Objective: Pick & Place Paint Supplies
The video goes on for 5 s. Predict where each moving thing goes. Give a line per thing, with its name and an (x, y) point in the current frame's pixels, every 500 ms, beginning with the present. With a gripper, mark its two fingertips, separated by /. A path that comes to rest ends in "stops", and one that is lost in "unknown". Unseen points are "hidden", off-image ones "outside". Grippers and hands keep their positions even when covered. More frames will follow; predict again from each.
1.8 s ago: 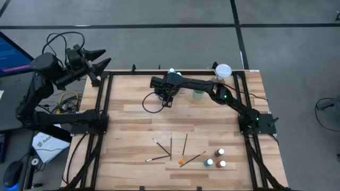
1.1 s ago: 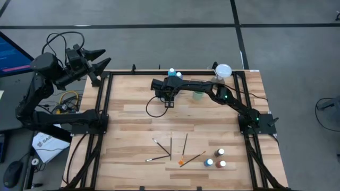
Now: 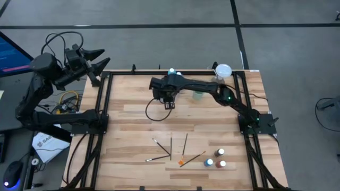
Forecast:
robot's left gripper: (105, 51)/(110, 58) (92, 50)/(97, 58) stops
robot's right gripper: (166, 97)/(166, 93) (163, 99)/(161, 92) (165, 96)/(164, 89) (165, 91)/(163, 86) (164, 92)/(161, 87) (166, 94)/(164, 89) (168, 95)/(166, 90) (169, 102)/(167, 97) (168, 106)/(167, 101) (166, 105)/(166, 103) (164, 102)/(164, 102)

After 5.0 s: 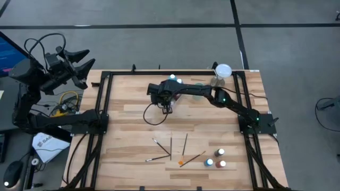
robot's right gripper: (164, 102)/(164, 102) (167, 100)/(167, 100) (168, 100)/(167, 98) (172, 101)/(171, 96) (170, 105)/(168, 99) (169, 105)/(168, 99) (167, 105)/(165, 101) (167, 103)/(167, 103) (168, 101)/(168, 101) (167, 97)/(167, 97) (169, 100)/(167, 97)

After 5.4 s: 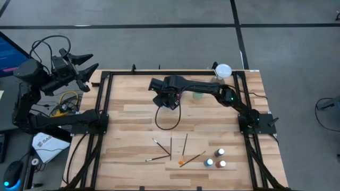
dark blue paint bottle: (167, 104) hidden hidden hidden hidden (153, 81) (152, 80) (151, 79) (149, 79) (146, 79) (146, 79)
robot's left gripper: (94, 55)/(99, 64) (94, 55)/(99, 63) (94, 55)/(99, 63) (93, 55)/(99, 63) (93, 54)/(98, 63) (99, 56)/(103, 65) (139, 70)/(138, 79) (148, 76)/(146, 85) (155, 81)/(152, 90) (155, 82)/(152, 89) (154, 84)/(153, 88)
robot's right gripper: (165, 100)/(161, 95) (171, 105)/(167, 100) (172, 107)/(169, 104) (169, 105)/(167, 103) (164, 99)/(163, 97) (154, 83)/(154, 79) (153, 76)/(153, 72) (154, 78)/(153, 74) (146, 84)/(146, 80) stops

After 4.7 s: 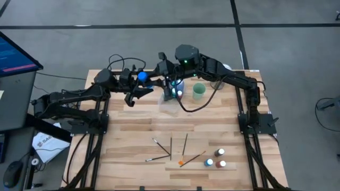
dark blue paint bottle: (146, 80) (146, 79) (148, 77) (153, 80) (153, 85) (153, 90) (152, 93) (156, 87) (165, 80) (168, 85) (164, 91)
robot's left gripper: (154, 84)/(153, 88) (154, 84)/(152, 88) (154, 86)/(151, 89) (153, 93)/(151, 91) (153, 101)/(152, 96) (153, 101)/(152, 96) (154, 99)/(153, 94) (153, 91)/(151, 86) (144, 81)/(139, 82) (147, 81)/(147, 85) (153, 89)/(153, 96)
robot's right gripper: (146, 83)/(145, 79) (147, 85)/(146, 76) (163, 77)/(163, 65) (174, 87)/(170, 75) (164, 93)/(160, 83) (157, 95)/(153, 85) (153, 94)/(150, 88) (153, 90)/(152, 84) (163, 81)/(162, 75) (166, 88)/(165, 83) (163, 96)/(162, 92)

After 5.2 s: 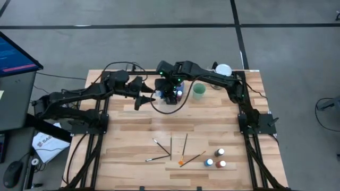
robot's left gripper: (155, 92)/(155, 99) (155, 89)/(156, 96) (157, 93)/(157, 101) (157, 92)/(157, 100) (157, 93)/(157, 99) (157, 93)/(157, 96) (154, 94)/(155, 98) (157, 96)/(158, 100) (161, 97)/(162, 101) stops
robot's right gripper: (162, 97)/(161, 93) (160, 96)/(160, 92) (159, 97)/(159, 93) (159, 99)/(158, 95) (158, 99)/(157, 95) (159, 99)/(158, 92) (177, 78)/(177, 68) (192, 76)/(192, 67) (214, 73)/(211, 65) (234, 75)/(230, 71) (229, 80)/(226, 78)

